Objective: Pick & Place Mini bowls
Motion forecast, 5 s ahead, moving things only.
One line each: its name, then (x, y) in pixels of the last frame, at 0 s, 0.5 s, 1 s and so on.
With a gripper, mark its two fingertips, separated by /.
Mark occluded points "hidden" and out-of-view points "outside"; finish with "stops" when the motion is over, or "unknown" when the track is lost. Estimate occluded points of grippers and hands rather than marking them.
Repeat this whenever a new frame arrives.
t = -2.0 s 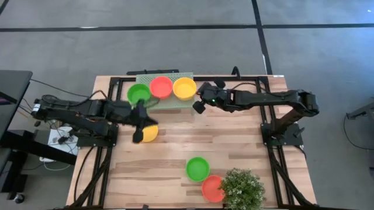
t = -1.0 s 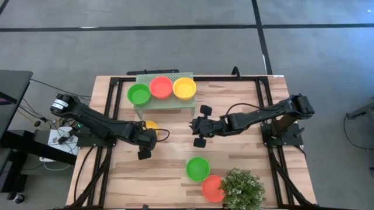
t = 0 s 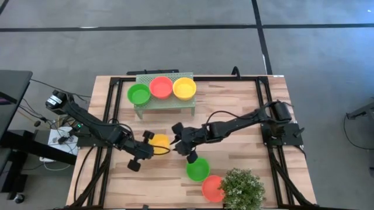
yellow mini bowl: (159, 145) (162, 146) (165, 143) (172, 132) (182, 116) (183, 105) (184, 93) (185, 85) (186, 87) stops
robot's left gripper: (153, 155)/(153, 155) (154, 157)/(154, 157) (162, 153)/(161, 155) (167, 150)/(165, 153) (166, 151)/(165, 154) (166, 143)/(166, 143) (162, 135)/(162, 136) stops
robot's right gripper: (173, 149)/(170, 144) (170, 154)/(167, 149) (170, 151)/(169, 151) (179, 152)/(179, 152) (185, 122)/(185, 122) (185, 95)/(185, 95) (186, 96)/(186, 96) (186, 97)/(186, 97) stops

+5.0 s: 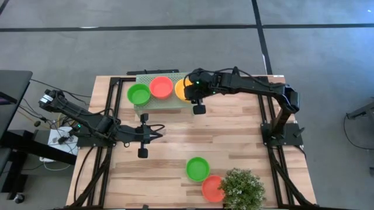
green mini bowl: (198, 169) (198, 169) (198, 169) (198, 169) (197, 170) (199, 169) (197, 161) (186, 148) (180, 143) (178, 142) (174, 143)
robot's left gripper: (162, 136)/(162, 136) (162, 136)/(162, 136) (162, 136)/(162, 136) (162, 134)/(162, 138) (162, 134)/(162, 138) (163, 134)/(162, 138) (162, 140)/(162, 144) (163, 151)/(161, 155) (170, 142)/(168, 147) (170, 144)/(168, 148) (167, 150)/(167, 150)
robot's right gripper: (186, 99)/(185, 96) (185, 112)/(184, 109) (191, 137)/(190, 134) (197, 160)/(197, 157) (197, 159)/(197, 156) (199, 159)/(199, 158) (195, 153)/(195, 153) (187, 137)/(187, 137) (184, 134)/(184, 134) (182, 134)/(182, 134) (178, 136)/(178, 135)

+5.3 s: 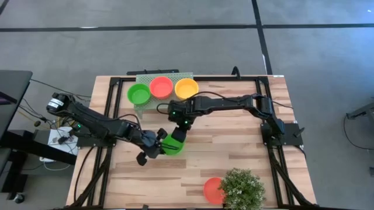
green mini bowl: (172, 144) (155, 151) (146, 122) (139, 98) (133, 88) (138, 91) stops
robot's left gripper: (165, 153)/(165, 153) (148, 161)/(148, 161) (143, 134)/(143, 134) (137, 111)/(137, 111) (134, 98)/(134, 98) (138, 100)/(138, 100) (140, 98)/(140, 100) (143, 105)/(144, 108) (153, 129)/(153, 133) (159, 141)/(158, 145) (159, 141)/(158, 145)
robot's right gripper: (177, 136)/(178, 134) (177, 136)/(178, 134) (177, 138)/(178, 135) (178, 131)/(179, 129) (179, 132)/(179, 130) (180, 132)/(180, 130) (180, 132)/(180, 130) (182, 134)/(182, 132) (197, 145)/(197, 143) (210, 169)/(210, 167) (208, 177)/(207, 174)

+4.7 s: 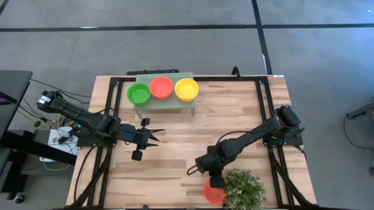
red-orange mini bowl: (216, 191) (216, 191) (214, 188) (212, 186) (212, 186) (212, 186) (209, 182) (204, 175) (202, 170) (201, 168) (199, 165)
robot's right gripper: (212, 174)/(211, 171) (207, 179)/(207, 177) (208, 181)/(208, 178) (208, 179)/(207, 177) (206, 177)/(205, 174) (207, 176)/(206, 173) (204, 174)/(203, 172) (201, 164)/(201, 164) (195, 155)/(195, 155) stops

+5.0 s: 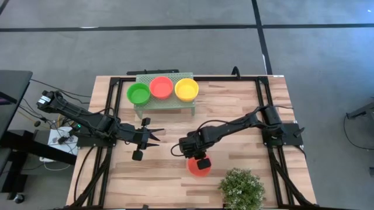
red-orange mini bowl: (199, 165) (196, 155) (174, 123) (166, 78) (164, 77) (163, 80) (162, 83) (161, 86) stops
robot's left gripper: (160, 141)/(159, 145) (160, 141)/(159, 145) (154, 138)/(153, 142) (153, 129)/(153, 133) (153, 123)/(154, 127) (152, 120)/(153, 124) (152, 120)/(153, 124) (152, 120)/(153, 124) (148, 112)/(150, 116) (130, 109)/(131, 112) (132, 115)/(132, 118)
robot's right gripper: (195, 156)/(194, 154) (196, 148)/(196, 148) (177, 110)/(177, 110) (172, 66)/(172, 66) (171, 66)/(171, 66) (170, 74)/(170, 74) (168, 77)/(169, 76) (168, 77)/(169, 75) (183, 85)/(183, 84) (203, 116)/(203, 115) (227, 122)/(227, 120)

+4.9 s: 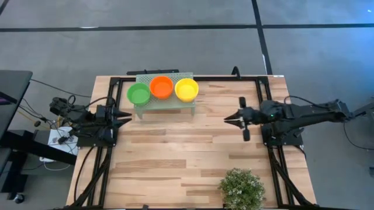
robot's left gripper: (132, 115)/(132, 119) (134, 116)/(134, 120) (139, 125)/(138, 129) (140, 124)/(140, 128) (144, 116)/(144, 120) stops
robot's right gripper: (223, 121)/(223, 120) (235, 122)/(235, 121) stops

